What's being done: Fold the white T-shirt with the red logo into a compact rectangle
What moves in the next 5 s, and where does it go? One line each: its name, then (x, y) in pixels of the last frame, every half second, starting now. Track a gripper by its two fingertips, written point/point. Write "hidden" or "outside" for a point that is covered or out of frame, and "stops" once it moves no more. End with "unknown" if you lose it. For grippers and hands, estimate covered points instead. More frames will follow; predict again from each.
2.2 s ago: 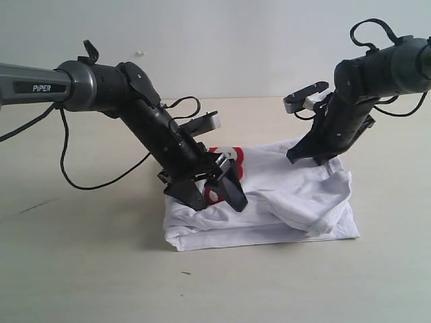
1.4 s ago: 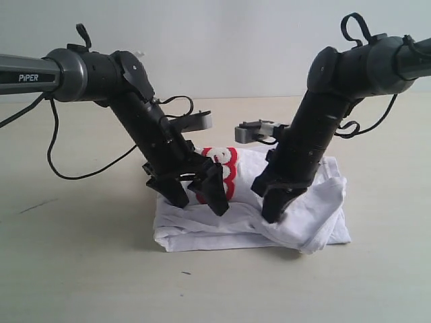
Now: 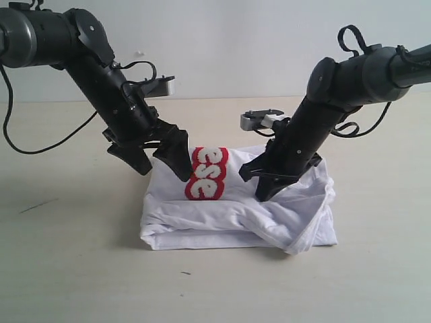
white T-shirt with red logo: (238, 199) (222, 198) (213, 197) stops
robot's left gripper: (150, 173)/(191, 180) (149, 173)/(190, 180) (149, 173)/(190, 181) (131, 128)/(175, 133) (73, 68)/(131, 77) outside/(45, 77) outside/(13, 79) outside outside outside outside
robot's right gripper: (258, 200)/(258, 200) (232, 199)/(232, 199) (232, 183)/(233, 183) (248, 120)/(248, 119) (320, 64)/(320, 64) (421, 48)/(422, 47) outside stops

